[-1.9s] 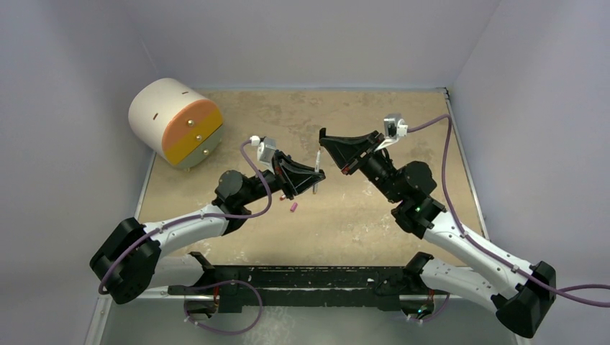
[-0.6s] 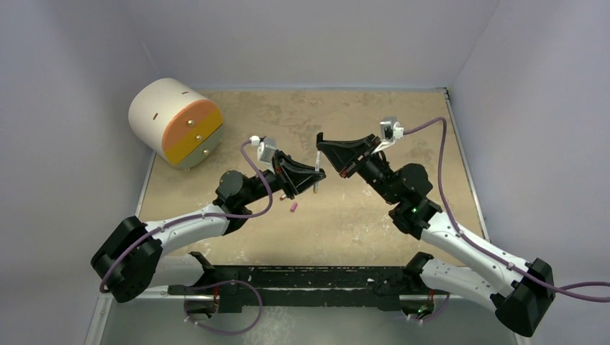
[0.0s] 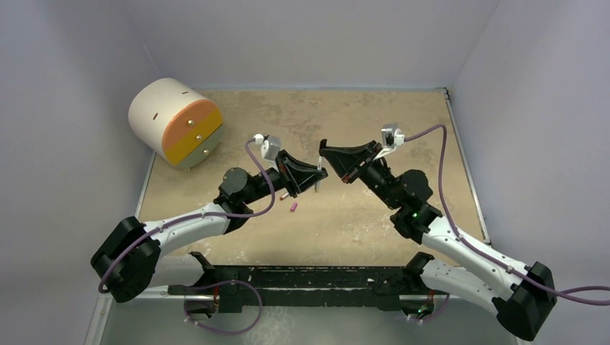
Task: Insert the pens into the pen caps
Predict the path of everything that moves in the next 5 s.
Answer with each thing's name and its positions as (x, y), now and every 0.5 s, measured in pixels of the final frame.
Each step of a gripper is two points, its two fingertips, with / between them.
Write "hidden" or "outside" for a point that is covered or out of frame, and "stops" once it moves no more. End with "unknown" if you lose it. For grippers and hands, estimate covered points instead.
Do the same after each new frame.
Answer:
white pen with black tip: (318, 172) (317, 169) (316, 168) (316, 170) (319, 172) (324, 176) (320, 174) (309, 162) hidden (289, 182) (289, 182)
black pen cap: (323, 146) (324, 146) (325, 148) (326, 150) (330, 153) (337, 156) (334, 155) (319, 143) hidden hidden hidden
robot's left gripper: (326, 170)/(326, 171) (324, 161)/(325, 163) (323, 167)/(324, 169) (323, 169)/(324, 171) (325, 172)/(326, 173) (332, 174)/(332, 175) (333, 176)/(334, 178) (304, 164)/(306, 165) (284, 169)/(286, 170) (282, 172)/(287, 176) (299, 175)/(304, 180)
robot's right gripper: (323, 149)/(323, 149) (319, 158)/(326, 151) (320, 150)/(329, 141) (320, 145)/(320, 145) (322, 153)/(323, 153) (329, 158)/(329, 158) (333, 162)/(336, 161) (352, 178)/(358, 176) (347, 189)/(353, 189) (345, 190)/(351, 190) (341, 192)/(348, 192)

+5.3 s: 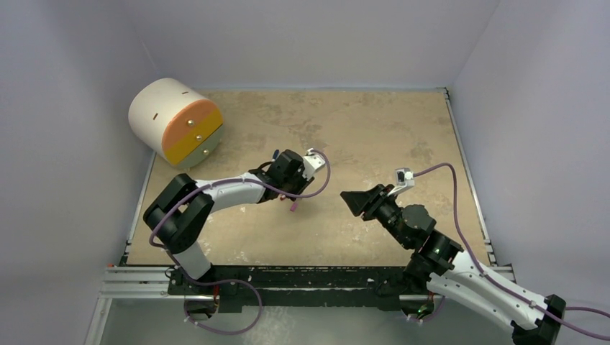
robot's left gripper: (298, 187)/(302, 191) (298, 185)/(302, 190) (295, 183)/(299, 187) (297, 185)/(297, 186) (285, 168)/(286, 169) (253, 172)/(255, 172) stops
robot's right gripper: (341, 192)/(348, 192) (342, 193)/(348, 193) (342, 193)/(348, 193) (339, 195)/(345, 195) (310, 186)/(324, 187) (284, 195)/(293, 195) (289, 207)/(296, 207) (287, 206)/(294, 206) (290, 201)/(300, 202) (288, 202)/(300, 203) (293, 205)/(296, 205)

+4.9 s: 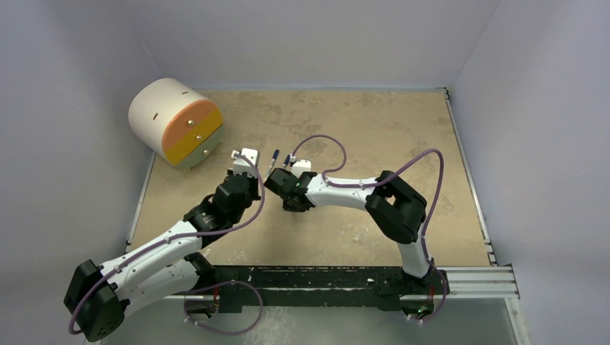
white pen with pink tip: hidden hidden (296, 181) (305, 182) (310, 183) (315, 184) stops
robot's left gripper: (255, 174)/(257, 174) (257, 175)/(259, 175) (284, 176)/(286, 177) (305, 179)/(306, 180) (318, 184)/(319, 184) stops
robot's right gripper: (293, 205)/(296, 205) (295, 206)/(297, 206) (301, 189)/(302, 190) (327, 159)/(329, 160) (325, 152)/(327, 152) (325, 155)/(326, 155) (327, 153)/(328, 153) (325, 155)/(327, 155) stops

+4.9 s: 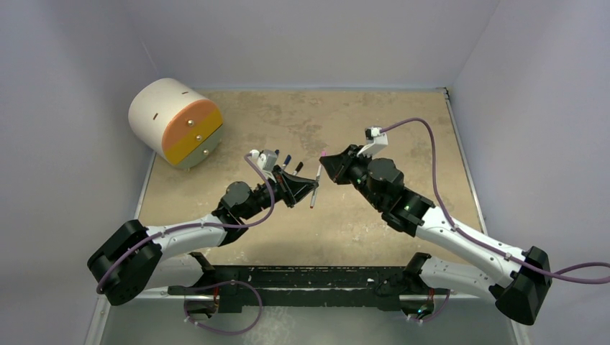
white pen with pink tip: (316, 184) (318, 186) (315, 191) (307, 197) (299, 197) (293, 200) (294, 199) (295, 192) stops
pink pen cap: (323, 155) (323, 160) (322, 169) (316, 178) (307, 179) (303, 183) (304, 185) (306, 178) stops
robot's left gripper: (317, 182)/(317, 182) (319, 180)/(320, 180) (316, 184)/(317, 185) (310, 190)/(311, 190) (298, 188)/(299, 188) (295, 198)/(296, 198) (297, 194)/(298, 195) (298, 188)/(299, 189) (295, 186)/(297, 187) (293, 186)/(299, 189) (289, 157)/(297, 160)
robot's right gripper: (322, 157)/(324, 157) (322, 161)/(324, 161) (321, 168)/(323, 168) (314, 174)/(315, 175) (310, 192)/(310, 192) (308, 196)/(308, 196) (313, 191)/(313, 191) (317, 190)/(317, 190) (319, 190)/(319, 190) (319, 191)/(319, 191) (329, 191)/(329, 191)

